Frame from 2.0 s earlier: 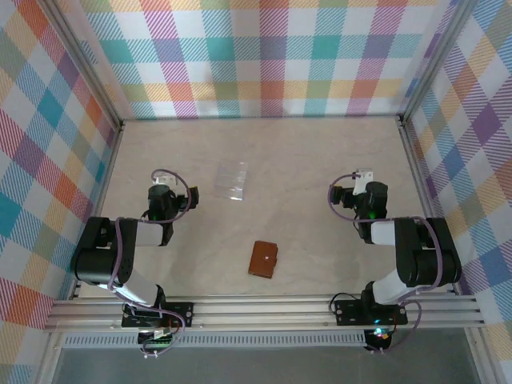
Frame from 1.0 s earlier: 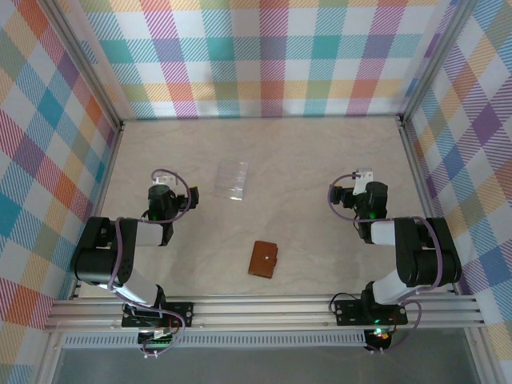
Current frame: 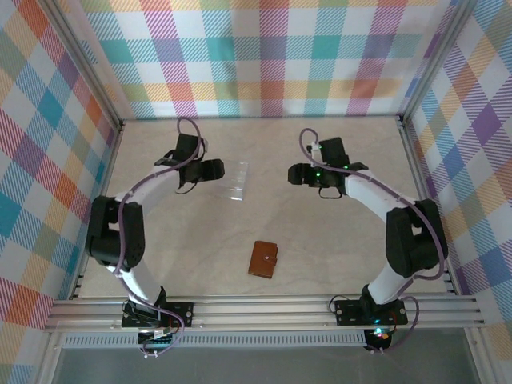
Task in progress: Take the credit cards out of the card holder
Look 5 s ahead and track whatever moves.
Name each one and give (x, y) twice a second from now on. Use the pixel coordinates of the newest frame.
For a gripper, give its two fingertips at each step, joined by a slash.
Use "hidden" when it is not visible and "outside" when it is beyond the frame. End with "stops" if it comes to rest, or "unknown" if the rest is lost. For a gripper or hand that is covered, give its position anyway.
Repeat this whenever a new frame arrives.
brown leather card holder: (263, 259) (263, 259) (263, 259) (263, 259) (263, 259) (263, 259) (263, 259) (261, 258) (257, 254) (253, 251) (251, 250)
clear plastic card stand: (231, 180) (232, 180) (237, 183) (242, 185) (248, 190) (253, 195) stops
robot's left gripper: (205, 170)/(222, 170) (216, 168)/(225, 168) (221, 164)/(225, 165) (223, 170)/(224, 170) (240, 182)/(240, 182) (235, 184)/(243, 184) (237, 210)/(244, 209) (249, 242)/(256, 240) (256, 246)/(260, 245) (245, 238)/(248, 237) (236, 241)/(237, 240)
robot's right gripper: (293, 172)/(309, 173) (284, 172)/(300, 173) (281, 170)/(298, 171) (284, 171)/(301, 172) (287, 170)/(306, 170) (289, 175)/(307, 174) (277, 222)/(293, 225) (266, 248)/(280, 252) (264, 253)/(274, 257) (254, 243)/(264, 246) (260, 236)/(271, 237)

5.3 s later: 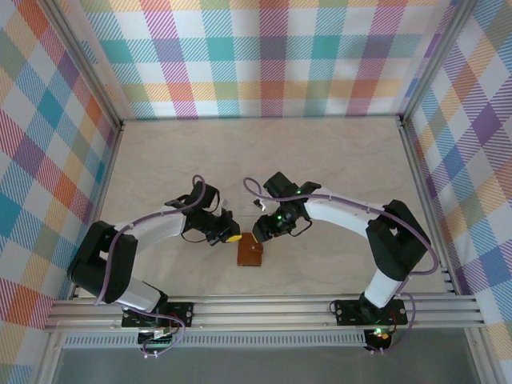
robot's left gripper: (243, 236)/(243, 236) (245, 240)/(245, 240) (246, 240)/(246, 240) (246, 241)/(246, 241) (244, 242)/(244, 242) (243, 242)/(243, 242) (237, 243)/(238, 242) (221, 235)/(226, 234) (205, 249)/(215, 246) (208, 253)/(217, 250) (220, 249)/(229, 246)
robot's right gripper: (256, 235)/(267, 231) (262, 237)/(265, 225) (257, 250)/(256, 236) (255, 249)/(254, 236) (254, 248)/(253, 241) (253, 246)/(253, 244) (256, 247)/(258, 236) (247, 233)/(256, 223) (234, 237)/(247, 231) (248, 237)/(252, 236) (264, 245)/(265, 245)

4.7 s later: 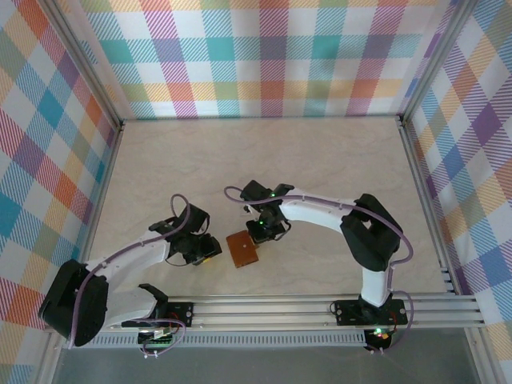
brown leather card holder: (242, 249) (242, 252) (242, 253) (242, 254) (242, 254) (242, 254) (242, 254) (237, 249) (232, 243) (227, 238) (235, 240)
robot's left gripper: (212, 255)/(220, 252) (224, 245)/(236, 242) (232, 249)/(251, 249) (230, 251)/(254, 253) (231, 254)/(256, 256) (230, 248)/(254, 250) (228, 245)/(244, 246) (216, 253)/(221, 253) (225, 251)/(226, 251) (216, 232)/(217, 231) (218, 238)/(223, 237)
robot's right gripper: (256, 238)/(257, 237) (267, 248)/(267, 248) (266, 249)/(267, 249) (266, 249)/(267, 249) (267, 248)/(268, 248) (269, 247)/(270, 247) (269, 247)/(270, 247) (276, 242)/(276, 242) (265, 238)/(265, 238) (246, 226)/(246, 226) (260, 225)/(260, 225)

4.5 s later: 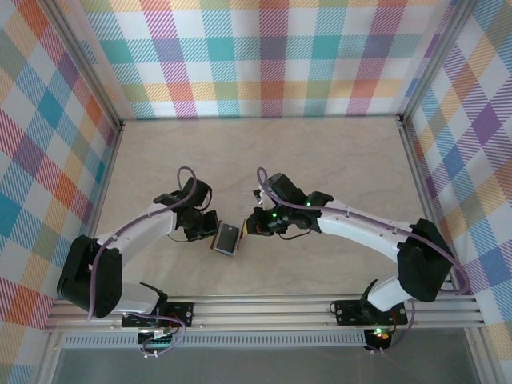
brown leather card holder: (227, 238) (235, 240) (243, 242) (251, 244) (254, 244) (257, 244) (256, 245) (256, 245) (259, 246) stops
black credit card: (227, 238) (232, 241) (237, 243) (242, 245) (245, 245) (248, 246) (247, 246) (248, 246) stops
robot's left gripper: (216, 232)/(216, 232) (218, 237)/(223, 236) (233, 241)/(240, 241) (234, 244)/(238, 244) (238, 246)/(241, 246) (240, 246)/(243, 246) (240, 238)/(243, 238) (236, 245)/(239, 244) (241, 244)/(243, 244) (239, 241)/(242, 240) (242, 245)/(244, 245)
robot's right gripper: (246, 226)/(246, 226) (258, 225)/(258, 225) (279, 235)/(279, 235) (285, 238)/(285, 238) (288, 238)/(291, 238) (289, 246)/(298, 246) (285, 233)/(297, 233) (259, 229)/(266, 230) (266, 240)/(271, 241) (259, 235)/(263, 236) (256, 236)/(261, 236)

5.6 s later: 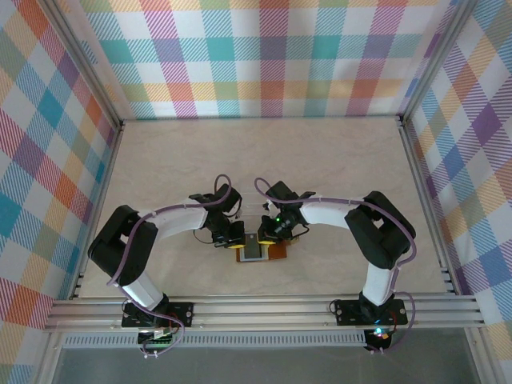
black credit card: (253, 246) (253, 246) (254, 246) (254, 246) (258, 246) (262, 246) (266, 246) (270, 246) (273, 245) (266, 210) (260, 190)
robot's left gripper: (242, 245)/(244, 245) (236, 246)/(238, 246) (240, 244)/(245, 244) (241, 245)/(244, 245) (241, 245)/(244, 245) (242, 246)/(244, 246) (242, 246)/(245, 246) (244, 247)/(247, 247) (244, 246)/(249, 246) (230, 229)/(236, 228) (214, 230)/(220, 228)
robot's right gripper: (260, 237)/(261, 238) (262, 235)/(266, 235) (261, 236)/(266, 237) (258, 239)/(263, 241) (255, 240)/(257, 242) (261, 240)/(262, 240) (274, 239)/(274, 239) (271, 239)/(274, 240) (272, 237)/(272, 237) (265, 201)/(265, 201) (259, 186)/(259, 185)

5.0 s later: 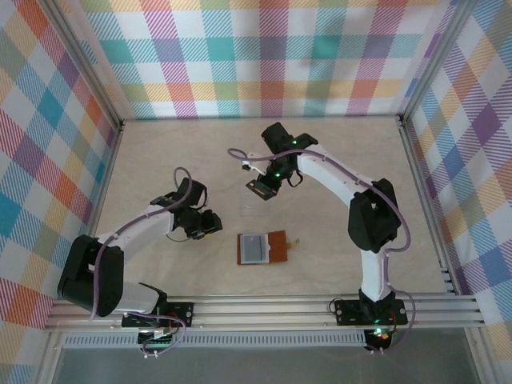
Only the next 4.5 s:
black credit card: (260, 190) (255, 193) (256, 198) (258, 203) stops
robot's left gripper: (214, 230)/(221, 228) (209, 229)/(216, 226) (208, 230)/(215, 228) (208, 230)/(215, 228) (209, 231)/(216, 228) (210, 232)/(216, 229) (209, 232)/(216, 229) (209, 232)/(216, 229) (216, 235)/(223, 233) (238, 241)/(241, 241)
robot's right gripper: (259, 186)/(259, 185) (256, 191)/(256, 190) (257, 202)/(256, 195) (255, 193)/(254, 184) (254, 190)/(253, 179) (254, 198)/(253, 184) (251, 194)/(250, 179) (251, 190)/(250, 175) (251, 191)/(251, 175) (255, 207)/(265, 198)

